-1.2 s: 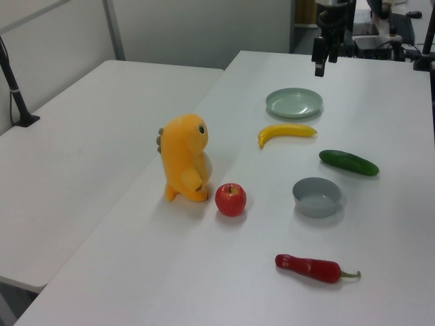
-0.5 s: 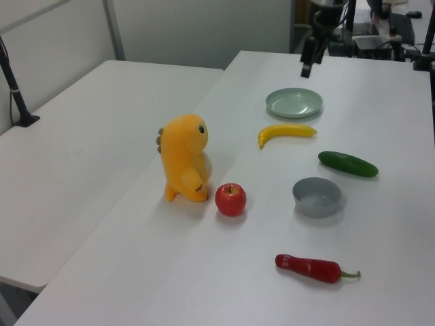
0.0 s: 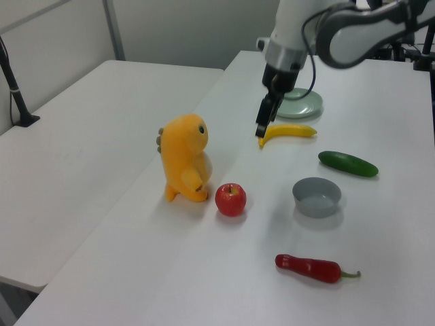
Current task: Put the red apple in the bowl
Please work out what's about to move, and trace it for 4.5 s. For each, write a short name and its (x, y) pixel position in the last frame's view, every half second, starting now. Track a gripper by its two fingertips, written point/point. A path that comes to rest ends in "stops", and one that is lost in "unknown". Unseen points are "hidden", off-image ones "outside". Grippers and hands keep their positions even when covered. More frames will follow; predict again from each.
red apple: (230, 200) (230, 200) (231, 199) (230, 197) (230, 184) (266, 150) (298, 146) (314, 171) (318, 186) (317, 194)
gripper: (271, 121)/(261, 135) (247, 160)/(237, 177) (236, 177)/(226, 196) (232, 189)/(226, 205) (230, 176)/(223, 191) (268, 141)/(262, 156) (302, 135)/(298, 150) (315, 162)/(315, 179) (318, 168)/(318, 191) (315, 153)/(314, 175)

